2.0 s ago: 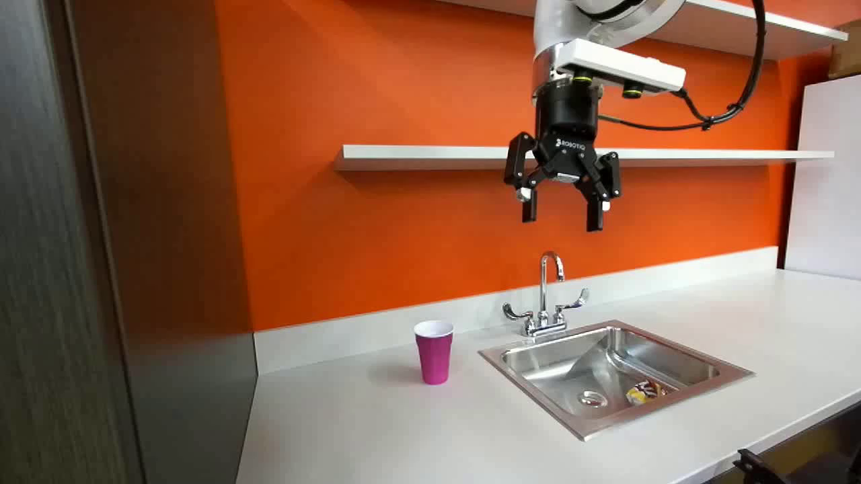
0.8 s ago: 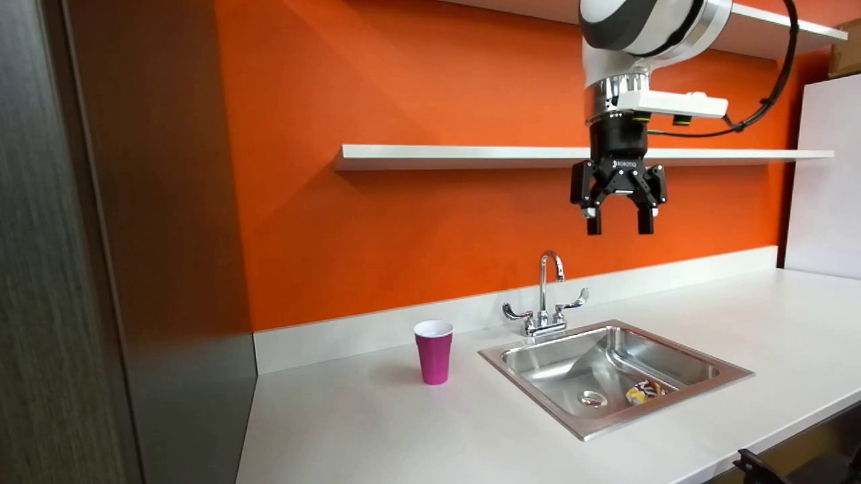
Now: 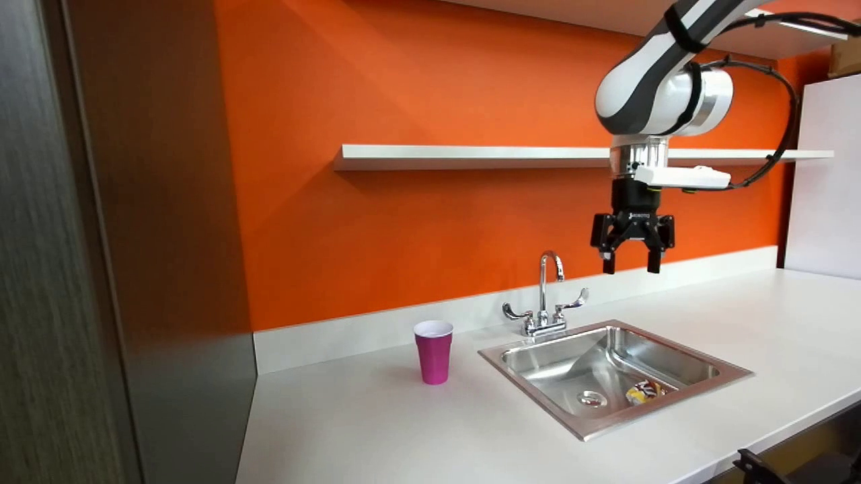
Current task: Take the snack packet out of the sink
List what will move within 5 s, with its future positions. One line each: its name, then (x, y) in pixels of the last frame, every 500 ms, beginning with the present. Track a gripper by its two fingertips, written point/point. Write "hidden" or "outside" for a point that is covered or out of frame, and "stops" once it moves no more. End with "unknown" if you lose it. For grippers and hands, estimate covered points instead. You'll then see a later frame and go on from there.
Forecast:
gripper: (651, 272)/(612, 274) (665, 302)/(627, 304) (666, 325)/(630, 328) (667, 344)/(632, 347) (669, 359)/(634, 362) (673, 369)/(638, 373) (673, 369)/(638, 373) (675, 371)/(640, 376) (679, 377)/(644, 383) (678, 380)/(645, 388) (676, 384)/(643, 393)

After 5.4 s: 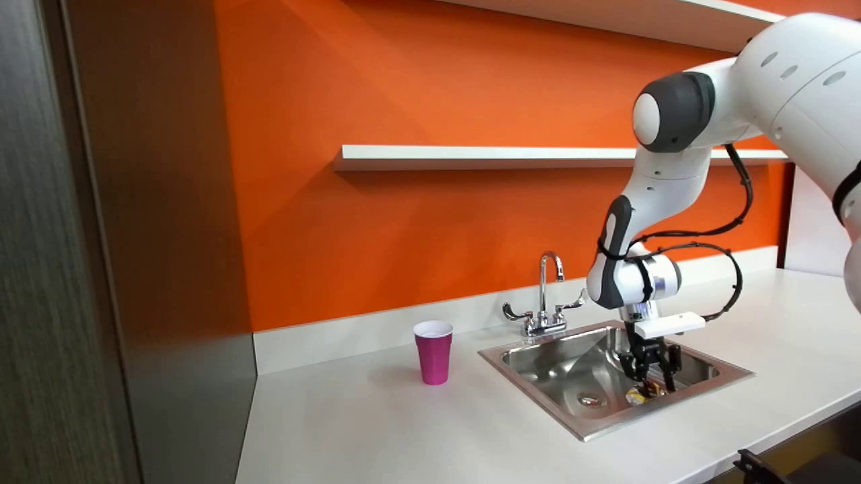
yellow and brown snack packet: (647, 394) (649, 392) (648, 389) (629, 374) (617, 365) (597, 369) (576, 372) (556, 377) (538, 387) (521, 397) (519, 397)
gripper: (671, 390)/(648, 396) (660, 394)/(656, 395) (653, 388)/(653, 389) (627, 366)/(627, 366) (620, 357)/(619, 357) (614, 354)/(614, 355) (584, 356)/(584, 357) (552, 368)/(551, 369) (527, 385)/(527, 385) (523, 379)/(516, 389) (526, 366)/(508, 389)

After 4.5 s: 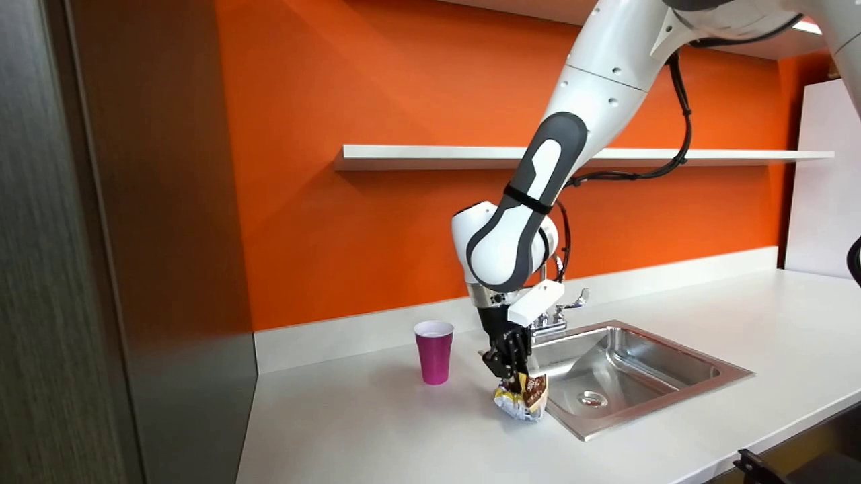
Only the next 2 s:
gripper: (523, 380)/(516, 389) (526, 367)/(508, 389) (526, 358)/(505, 382) (533, 347)/(505, 364) (565, 339)/(530, 350)

